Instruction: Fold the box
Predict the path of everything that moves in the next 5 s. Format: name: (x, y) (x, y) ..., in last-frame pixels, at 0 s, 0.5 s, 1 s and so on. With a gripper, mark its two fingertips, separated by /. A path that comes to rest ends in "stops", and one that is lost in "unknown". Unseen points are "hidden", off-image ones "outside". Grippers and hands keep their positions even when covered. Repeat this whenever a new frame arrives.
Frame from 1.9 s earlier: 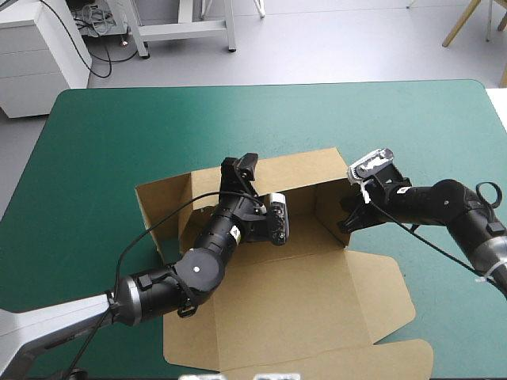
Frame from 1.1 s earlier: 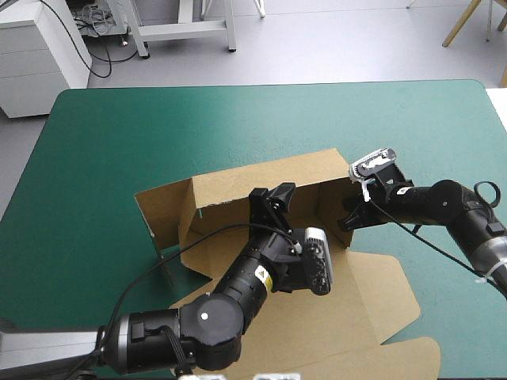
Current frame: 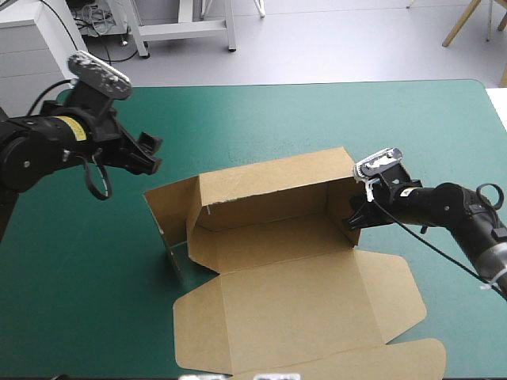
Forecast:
brown cardboard box: (292, 272) (301, 261) (298, 265) (314, 257) (312, 257) (312, 256) (312, 256) (316, 258) (334, 256) (358, 231) (348, 219)
left gripper: (131, 144)/(157, 143) (92, 150)/(112, 137) (92, 150)/(112, 137) (92, 150)/(112, 137) (92, 150)/(112, 137) (92, 150)/(112, 137) (92, 150)/(112, 137) (92, 150)/(112, 137) (95, 161)/(112, 154) (99, 182)/(109, 181) (147, 194)/(151, 200)
right gripper: (350, 202)/(357, 199) (375, 200)/(383, 198) (370, 196)/(379, 196) (354, 170)/(367, 167) (367, 149)/(390, 142) (365, 152)/(393, 145) (353, 165)/(379, 160) (352, 172)/(367, 168) (369, 165)/(378, 161) (412, 137)/(421, 133) (413, 122)/(423, 118)

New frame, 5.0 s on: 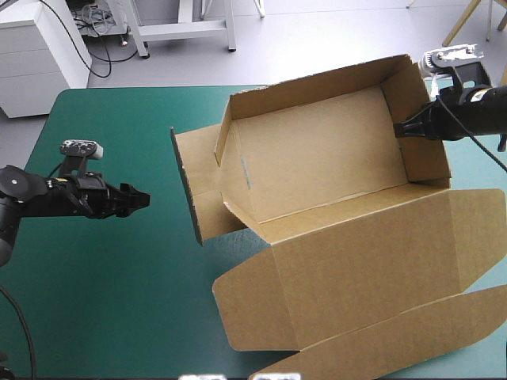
brown cardboard box: (349, 219) (339, 217) (341, 215) (344, 191) (348, 183) (346, 171) (326, 155) (319, 157) (306, 191) (294, 227) (280, 254)
left gripper: (144, 195)/(149, 200) (183, 189)/(185, 197) (208, 182)/(209, 191) (219, 167)/(222, 176) (230, 158)/(234, 169) (240, 144)/(247, 156) (229, 116)/(247, 117) (221, 104)/(241, 100) (214, 124)/(230, 125) (207, 147)/(220, 151) (201, 169)/(213, 172)
right gripper: (414, 123)/(424, 119) (406, 119)/(418, 115) (406, 117)/(417, 113) (403, 96)/(416, 93) (404, 90)/(416, 87) (400, 81)/(413, 78) (394, 73)/(407, 71) (396, 74)/(408, 73) (372, 96)/(383, 96) (352, 125)/(362, 124) (339, 157)/(349, 156)

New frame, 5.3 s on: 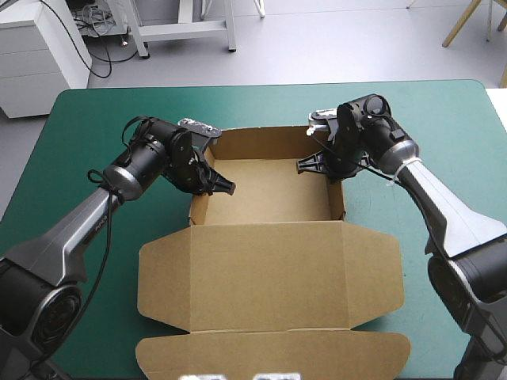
brown cardboard box: (271, 265) (263, 270) (264, 265) (264, 260) (264, 260) (264, 260) (267, 260) (316, 252) (402, 220) (434, 218) (439, 215)
left gripper: (196, 180)/(208, 183) (189, 190)/(214, 201) (183, 172)/(215, 178) (125, 155)/(157, 158) (119, 205)/(142, 211) (139, 258)/(147, 273) (132, 250)/(151, 254) (132, 250)/(151, 254) (119, 249)/(141, 256) (113, 247)/(137, 256) (113, 247)/(137, 256)
right gripper: (330, 173)/(341, 172) (314, 185)/(340, 180) (302, 175)/(342, 166) (325, 160)/(363, 150) (325, 164)/(362, 155) (318, 171)/(351, 165) (326, 181)/(337, 176) (352, 157)/(362, 154) (464, 142)/(468, 142) (505, 149)/(505, 153) (503, 145)/(505, 153)

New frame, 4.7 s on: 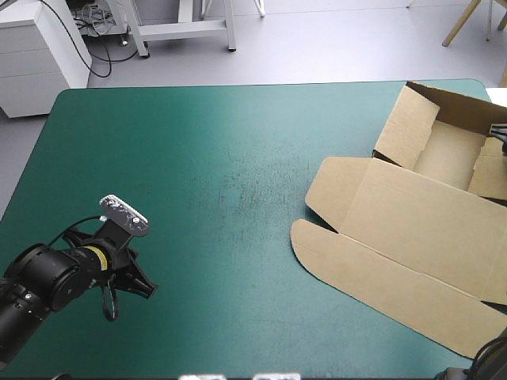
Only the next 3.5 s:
left gripper: (113, 247)/(137, 256) (113, 247)/(137, 256) (111, 243)/(138, 253) (105, 228)/(142, 244) (95, 258)/(141, 284) (90, 276)/(135, 301) (88, 279)/(134, 305) (88, 281)/(134, 308)
right gripper: (505, 150)/(505, 157) (501, 138)/(505, 145) (479, 122)/(495, 125) (400, 138)/(446, 133) (414, 226)/(478, 212) (416, 288)/(482, 272) stops

